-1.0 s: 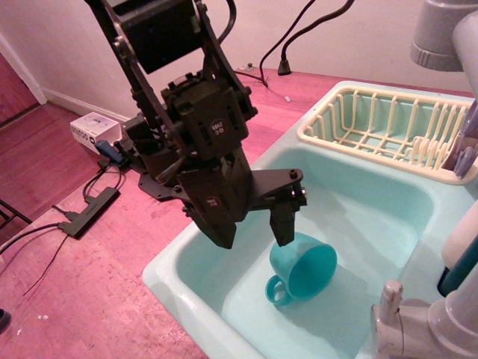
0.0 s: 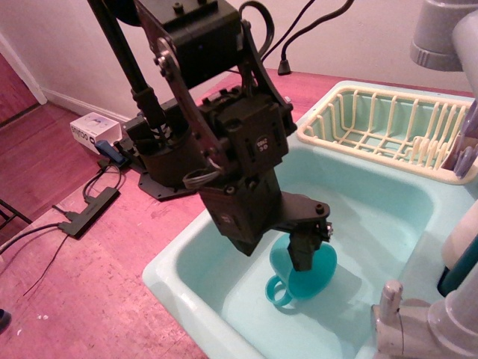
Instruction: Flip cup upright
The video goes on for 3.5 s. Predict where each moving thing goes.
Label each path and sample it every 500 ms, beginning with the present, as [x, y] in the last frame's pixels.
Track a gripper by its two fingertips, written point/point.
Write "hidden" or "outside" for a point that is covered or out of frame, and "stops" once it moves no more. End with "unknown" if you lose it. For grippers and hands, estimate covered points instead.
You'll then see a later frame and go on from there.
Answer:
teal plastic cup: [302, 268] [299, 265] [298, 258] [300, 245] stops
black robot gripper: [248, 254]/[302, 268] [255, 262]/[301, 278] [262, 266]/[291, 277] [261, 225]/[274, 225] [241, 209]/[263, 205] [224, 212]/[266, 203] stops

